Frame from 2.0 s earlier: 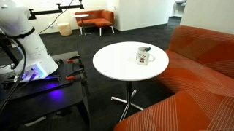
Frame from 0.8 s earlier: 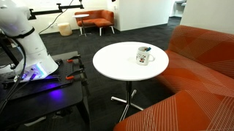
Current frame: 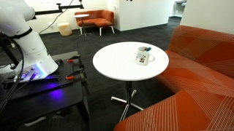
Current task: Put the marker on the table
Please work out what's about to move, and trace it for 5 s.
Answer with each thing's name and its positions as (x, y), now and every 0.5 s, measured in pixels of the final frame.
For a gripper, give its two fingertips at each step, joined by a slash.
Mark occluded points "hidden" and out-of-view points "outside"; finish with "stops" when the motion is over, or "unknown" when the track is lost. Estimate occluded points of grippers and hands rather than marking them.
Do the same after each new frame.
gripper: outside outside outside outside outside (136, 13)/(143, 7) (133, 23)/(142, 17) (135, 30)/(143, 25) (134, 37)/(142, 32) (136, 40)/(144, 35) (140, 41)/(145, 36)

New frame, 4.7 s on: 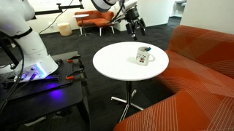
gripper: (137, 40)/(144, 35) (141, 41)/(146, 36) (142, 45)/(147, 40) (144, 45)/(148, 41) (144, 47)/(148, 43) (145, 48)/(149, 45) (146, 51)/(149, 48) (146, 51)/(149, 48) (147, 50)/(150, 48) (148, 50)/(150, 48) (147, 53)/(149, 51)

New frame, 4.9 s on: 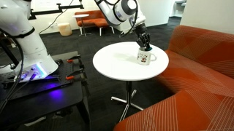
teal-capped marker: (146, 54) (146, 53) (146, 52) (146, 51) (146, 42) (145, 29) (138, 28) (131, 30) (125, 33) (120, 35) (117, 37)
gripper: (147, 51)/(150, 49) (147, 54)/(149, 53) (147, 54)/(149, 53) (147, 50)/(149, 49) (148, 42)/(149, 41) (148, 28)/(149, 27) (141, 25)/(142, 24) (130, 34)/(130, 33) (121, 37)/(122, 36) (123, 35)/(123, 34) (121, 36)/(121, 35)

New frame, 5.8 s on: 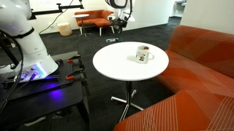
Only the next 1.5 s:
teal-capped marker: (114, 40) (117, 47) (118, 50) (118, 50)
gripper: (117, 42)/(117, 41) (119, 45)/(120, 44) (120, 44)/(121, 42) (121, 38)/(122, 35)

